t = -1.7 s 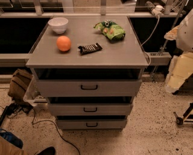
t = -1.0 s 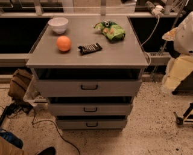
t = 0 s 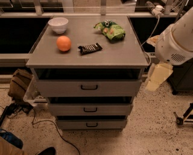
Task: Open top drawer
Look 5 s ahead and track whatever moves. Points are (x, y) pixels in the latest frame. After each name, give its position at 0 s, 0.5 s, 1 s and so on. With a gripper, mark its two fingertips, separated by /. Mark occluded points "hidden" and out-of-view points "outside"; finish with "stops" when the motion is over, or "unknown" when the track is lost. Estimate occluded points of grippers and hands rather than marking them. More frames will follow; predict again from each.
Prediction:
robot gripper with yellow fingers: (147, 41)/(148, 92) (135, 52)/(132, 101) (131, 54)/(126, 102) (128, 55)/(123, 101) (119, 63)/(116, 104) (112, 68)/(111, 106) (111, 69)/(111, 106) (111, 74)/(109, 111) (111, 75)/(106, 111) (110, 71)/(104, 105) (109, 69)/(104, 101)

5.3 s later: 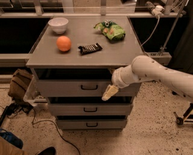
robot gripper with yellow fingers: (108, 69)/(104, 99) (104, 72)/(101, 103) (102, 74)/(100, 105) (101, 76)/(100, 107) (101, 79)/(101, 111) (101, 81)/(101, 113) (103, 84)/(102, 120) (105, 94)/(104, 132) (109, 89)/(107, 126) (112, 81)/(109, 115) (111, 78)/(108, 109)

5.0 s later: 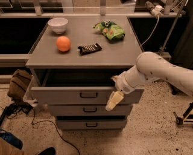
gray drawer with black handle: (88, 88) (88, 88) (88, 88) (88, 89) (88, 90) (87, 92) (87, 97) (87, 97) (87, 99) (87, 101) (87, 102)
robot gripper with yellow fingers: (111, 78)/(108, 109) (104, 82)/(104, 112) (103, 83)/(103, 114) (102, 85)/(102, 116) (100, 87)/(102, 118) (100, 92)/(101, 124) (100, 100)/(100, 138) (100, 102)/(100, 143) (102, 108)/(101, 148) (104, 118)/(104, 153) (104, 121)/(104, 154)

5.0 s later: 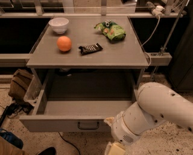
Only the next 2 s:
robot gripper with yellow fingers: (104, 121)/(104, 154) (106, 111)/(105, 154) (106, 109)/(105, 154) (105, 110)/(104, 154) (103, 111)/(103, 154)

